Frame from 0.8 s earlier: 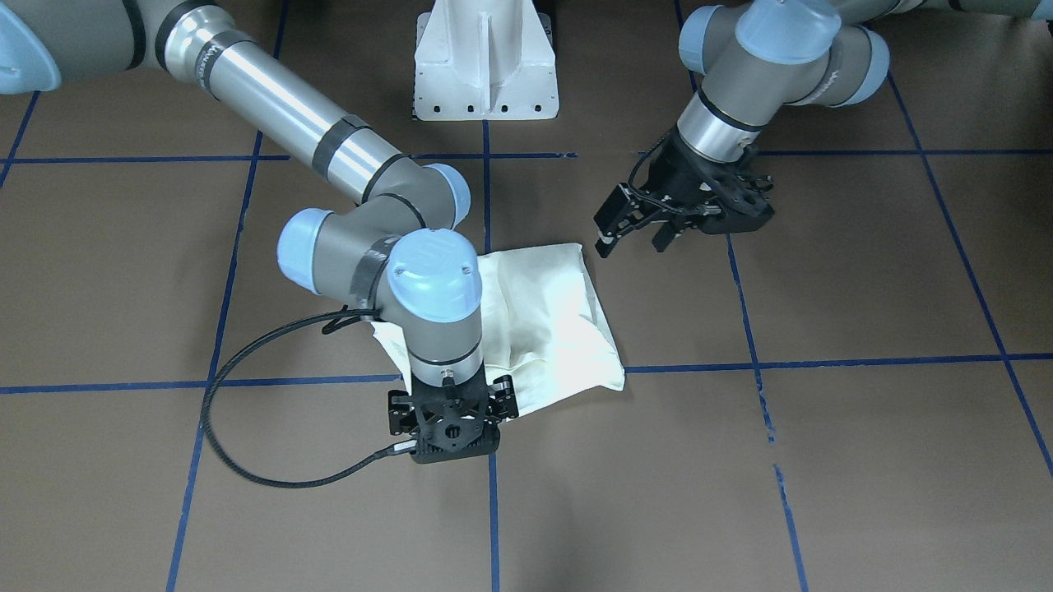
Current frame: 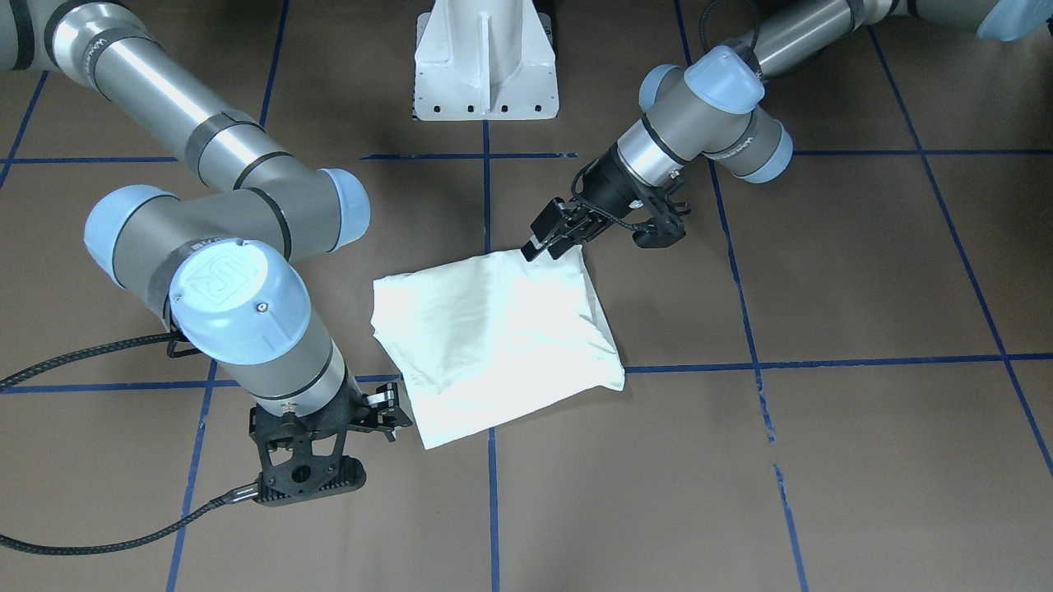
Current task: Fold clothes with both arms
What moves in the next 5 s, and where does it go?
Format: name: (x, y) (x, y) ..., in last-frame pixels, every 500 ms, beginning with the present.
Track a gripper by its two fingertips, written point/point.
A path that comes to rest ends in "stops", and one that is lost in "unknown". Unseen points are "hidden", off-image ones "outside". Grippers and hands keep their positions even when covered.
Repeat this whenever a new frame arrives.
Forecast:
robot's left gripper: (550, 256)/(524, 258) (542, 274)/(542, 274) (551, 281)/(551, 281) (560, 280)/(560, 281) (570, 281)/(570, 281) (568, 270)/(568, 270) (581, 271)/(581, 271) (588, 276)/(588, 276) (595, 281)/(593, 281) (675, 299)/(638, 304) (845, 325)/(783, 326)
robot's right gripper: (391, 435)/(313, 450) (383, 437)/(305, 452) (380, 437)/(303, 451) (380, 436)/(304, 451) (382, 435)/(305, 450) (383, 434)/(306, 449) (386, 431)/(311, 446) (388, 429)/(314, 444) (385, 422)/(310, 437) (341, 413)/(265, 429) (181, 432)/(99, 448)

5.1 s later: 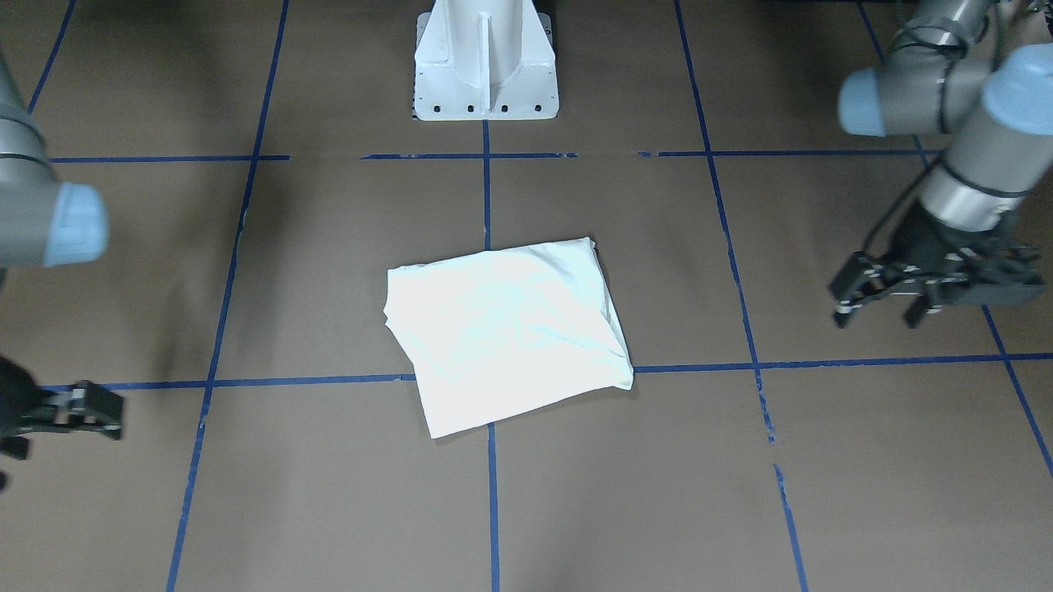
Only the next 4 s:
robot's left gripper: (895, 326)/(830, 325) outside/(1027, 281) outside outside outside outside outside stops
robot's right gripper: (129, 433)/(44, 451) outside outside outside outside outside stops

